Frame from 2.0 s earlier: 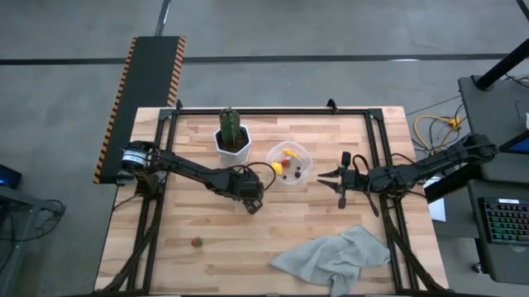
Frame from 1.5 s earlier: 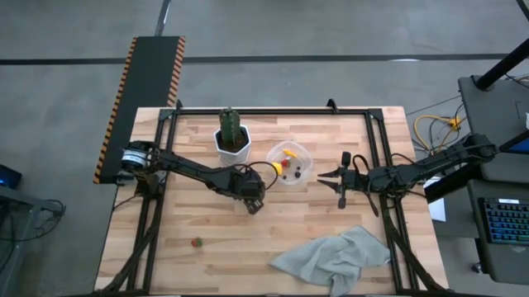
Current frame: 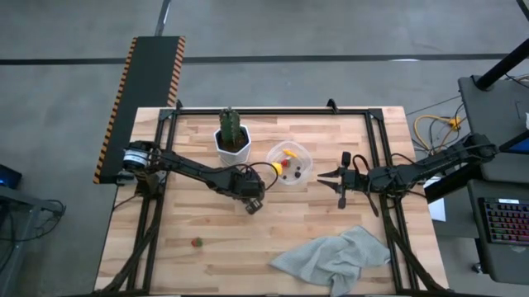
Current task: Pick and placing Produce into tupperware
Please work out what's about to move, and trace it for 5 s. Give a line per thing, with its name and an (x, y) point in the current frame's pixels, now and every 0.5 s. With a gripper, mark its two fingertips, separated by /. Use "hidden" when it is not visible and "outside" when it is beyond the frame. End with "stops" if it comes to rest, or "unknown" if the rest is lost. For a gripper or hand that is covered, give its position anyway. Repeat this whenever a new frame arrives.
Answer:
robot's left gripper: (250, 192)/(250, 192) (247, 190)/(247, 190) (256, 186)/(256, 186) (273, 175)/(273, 175) (281, 170)/(281, 170) (285, 172)/(285, 172) (285, 172)/(285, 172) (285, 170)/(285, 173) (284, 172)/(284, 176) (266, 201)/(265, 205) (255, 205)/(252, 214)

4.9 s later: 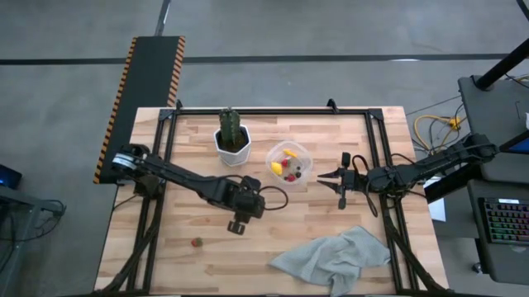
robot's left gripper: (255, 205)/(252, 213) (252, 206)/(249, 215) (253, 208)/(250, 217) (253, 206)/(251, 215) (254, 206)/(251, 215) (253, 207)/(251, 215) (253, 209)/(252, 212) (258, 206)/(257, 209) (273, 196)/(272, 199) (283, 177)/(283, 180) (288, 170)/(288, 173)

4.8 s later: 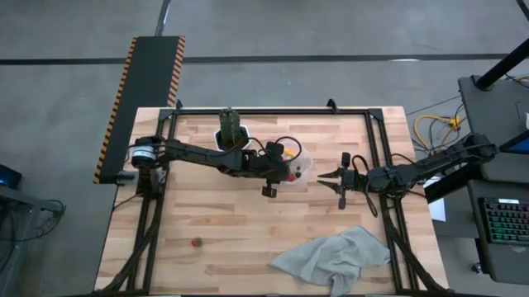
robot's left gripper: (286, 169)/(286, 172) (291, 168)/(290, 171) (291, 167)/(290, 172) (290, 167)/(289, 172) (291, 164)/(289, 173) (281, 174)/(279, 184) (242, 200)/(240, 211) (220, 229)/(220, 241) (204, 236)/(204, 247) stops

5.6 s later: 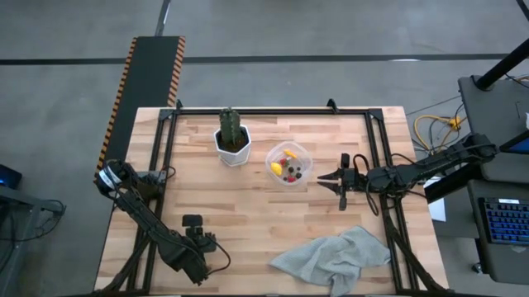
red strawberry: hidden hidden hidden hidden hidden hidden (292, 167) (298, 164) (300, 162) stops
robot's left gripper: (201, 237)/(201, 247) (201, 242)/(201, 242) (203, 240)/(203, 240) (228, 226)/(228, 226) (265, 204)/(265, 204) (286, 173)/(286, 173) (294, 164)/(294, 164) (302, 163)/(302, 163) (303, 161)/(303, 161) (305, 158)/(304, 165) (286, 186)/(282, 194)

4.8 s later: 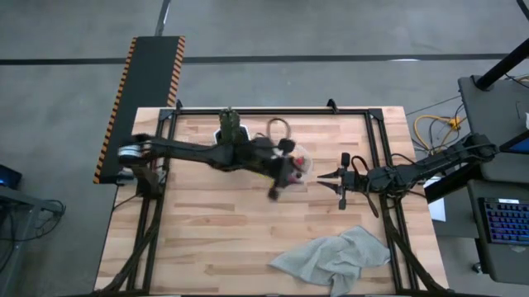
robot's left gripper: (306, 170)/(304, 178) (244, 183)/(242, 192) (224, 160)/(225, 167) (217, 160)/(217, 166) (212, 170)/(212, 174) (210, 171)/(210, 171) (209, 169)/(209, 169) (209, 169)/(209, 169) (210, 170)/(210, 170) (211, 172)/(211, 172) (212, 180)/(212, 180)
robot's right gripper: (317, 181)/(318, 178) (317, 181)/(318, 177) (316, 179)/(317, 175) (316, 176)/(317, 173) (316, 176)/(317, 173) (317, 175)/(317, 172) (326, 188)/(326, 188) (330, 173)/(330, 173) (335, 177)/(335, 177) stops

